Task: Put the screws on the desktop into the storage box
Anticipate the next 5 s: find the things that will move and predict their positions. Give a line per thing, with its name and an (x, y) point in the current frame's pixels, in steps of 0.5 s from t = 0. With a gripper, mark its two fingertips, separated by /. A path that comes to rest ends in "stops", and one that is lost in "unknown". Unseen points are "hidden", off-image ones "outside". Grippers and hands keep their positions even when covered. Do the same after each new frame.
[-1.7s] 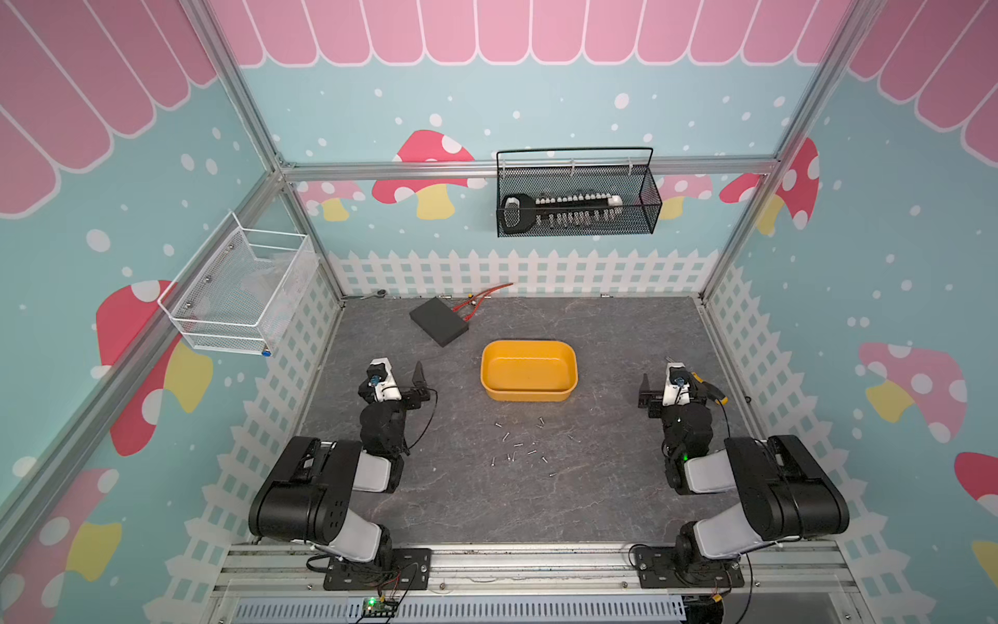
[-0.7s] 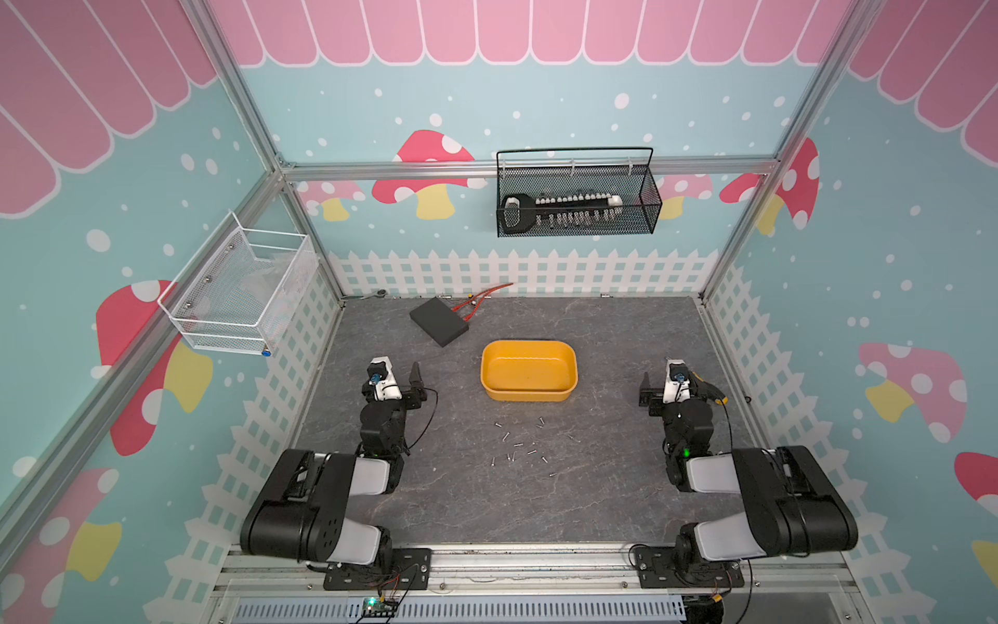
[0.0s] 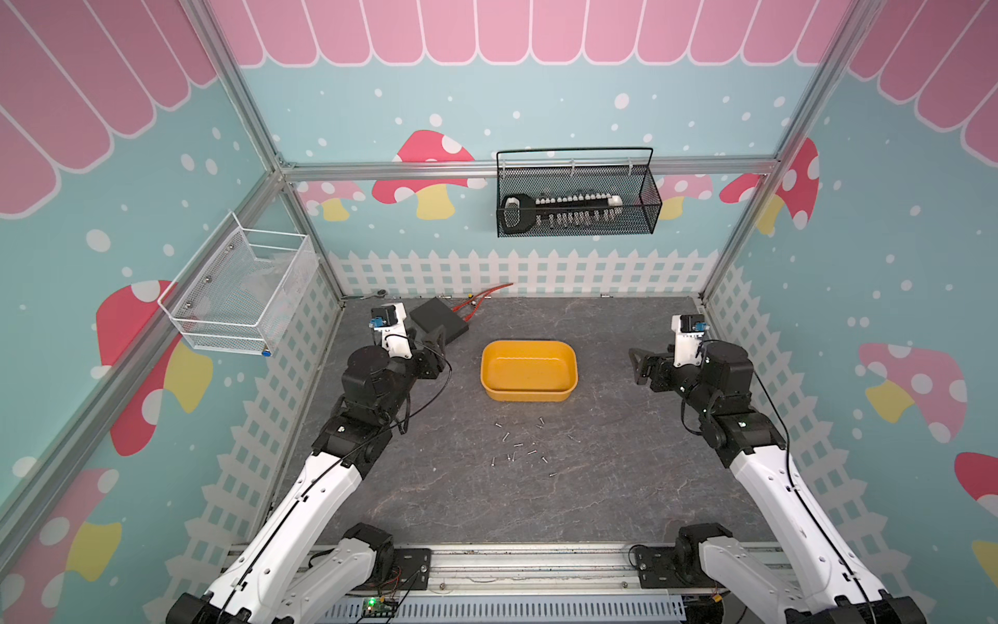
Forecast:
robot's left gripper: (418, 330)/(444, 330) (434, 370)/(456, 371) (441, 376)/(456, 376) (450, 386)/(460, 386) stops
robot's right gripper: (630, 350)/(666, 348) (590, 401)/(613, 394) (579, 414)/(600, 407) (574, 428)/(591, 422) (569, 434)/(584, 428) (569, 439)/(583, 432) (569, 439)/(582, 433) (569, 439)/(579, 434) (571, 438)/(574, 437) (567, 411)/(569, 410) (544, 359)/(546, 359)

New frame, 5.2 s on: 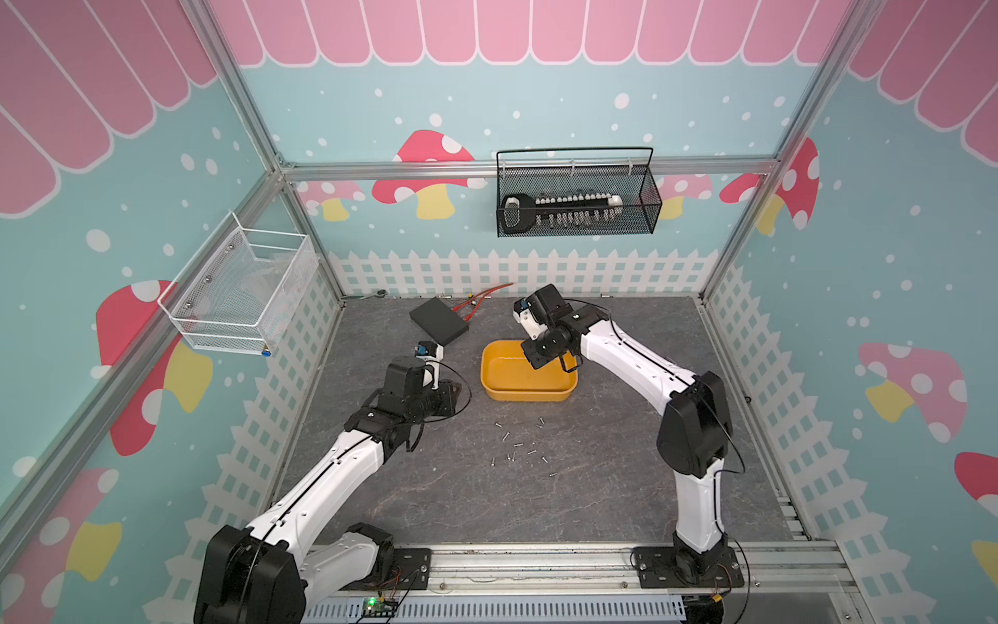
robot's left gripper: (452, 388)/(461, 388) (452, 388)/(461, 388) (452, 388)/(461, 388) (451, 388)/(461, 388) (469, 392)/(480, 394) (488, 404)/(507, 407) (486, 415)/(505, 417) (488, 423)/(505, 423) stops
robot's right gripper: (532, 354)/(534, 353) (517, 358)/(518, 357) (516, 373)/(518, 371) (512, 362)/(522, 355) (547, 339)/(564, 331) (601, 362)/(622, 358) (606, 374)/(628, 371) stops

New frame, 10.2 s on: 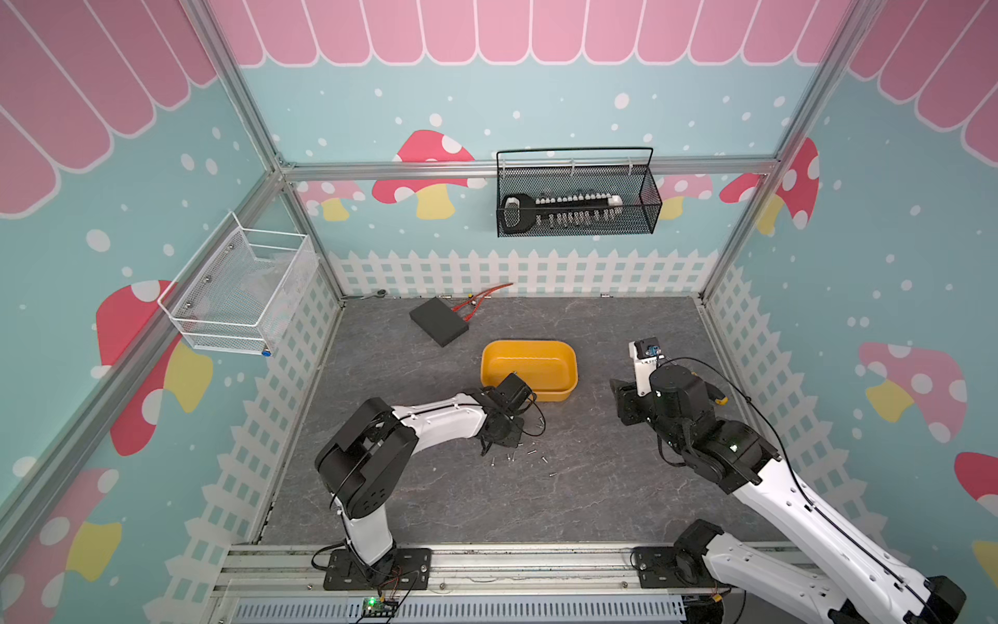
robot's left gripper: (505, 435)/(510, 437) (506, 437)/(506, 437) (540, 368)/(540, 368) (547, 355)/(547, 355) (545, 374)/(545, 374) (542, 375)/(554, 378) (532, 334)/(554, 339) (455, 331)/(481, 329) (435, 357)/(459, 353) (424, 355)/(445, 350) (425, 360)/(446, 356)
robot's right gripper: (611, 381)/(635, 376) (612, 381)/(635, 376) (612, 381)/(635, 376) (612, 381)/(636, 376) (610, 381)/(634, 376) (609, 381)/(633, 375) (592, 387)/(614, 378) (539, 409)/(557, 391) (504, 415)/(514, 397) (495, 424)/(501, 410) (496, 434)/(502, 421)

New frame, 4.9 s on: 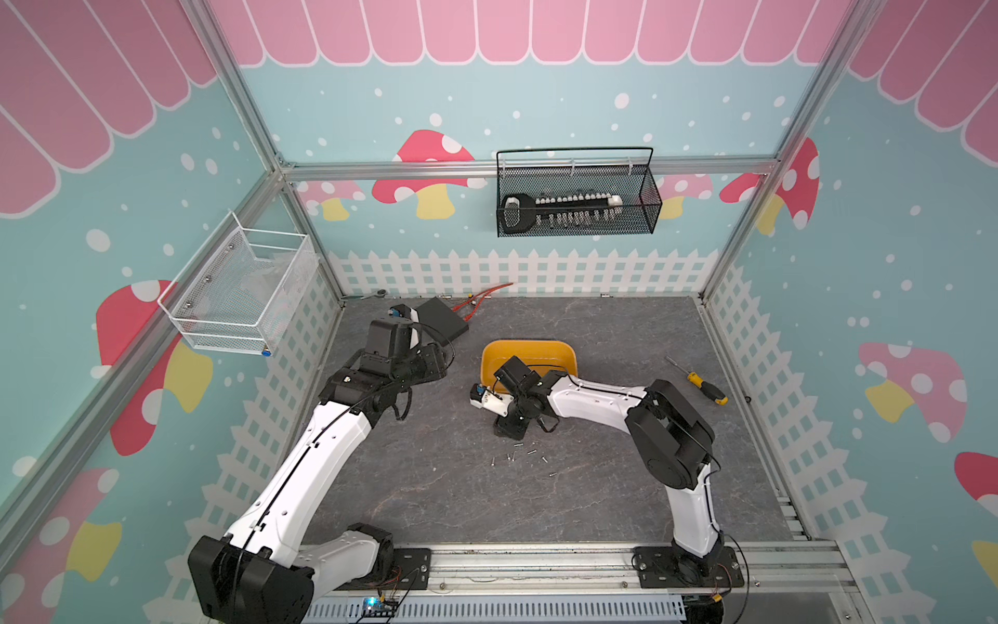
robot's right gripper: (496, 434)/(502, 420) (495, 432)/(499, 421) (496, 430)/(499, 423) (496, 428)/(497, 425) (496, 410)/(497, 408) (490, 352)/(492, 350) (519, 355)/(521, 353) (524, 361)/(526, 359) (524, 364)/(526, 363) (525, 367)/(529, 364) (527, 348)/(535, 343)

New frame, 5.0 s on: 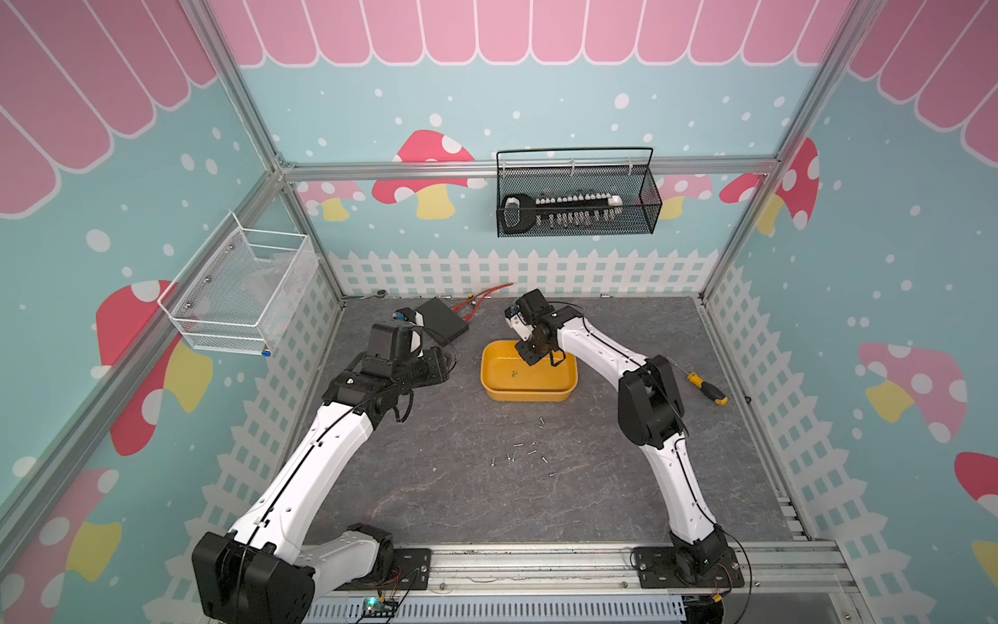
robot's left gripper: (431, 363)/(450, 359) (480, 397)/(501, 398) (481, 451)/(504, 451) (482, 461)/(501, 461) (483, 461)/(500, 462) (486, 460)/(498, 461) (489, 461)/(496, 461) (493, 463)/(495, 463) (496, 452)/(496, 452) (528, 383)/(528, 383) (546, 355)/(546, 355)
robot's right gripper: (527, 353)/(534, 348) (596, 329)/(609, 325) (619, 367)/(633, 365) (624, 374)/(639, 372) (624, 375)/(638, 373) (624, 375)/(638, 373) (623, 375)/(638, 373) (623, 374)/(637, 372) stops

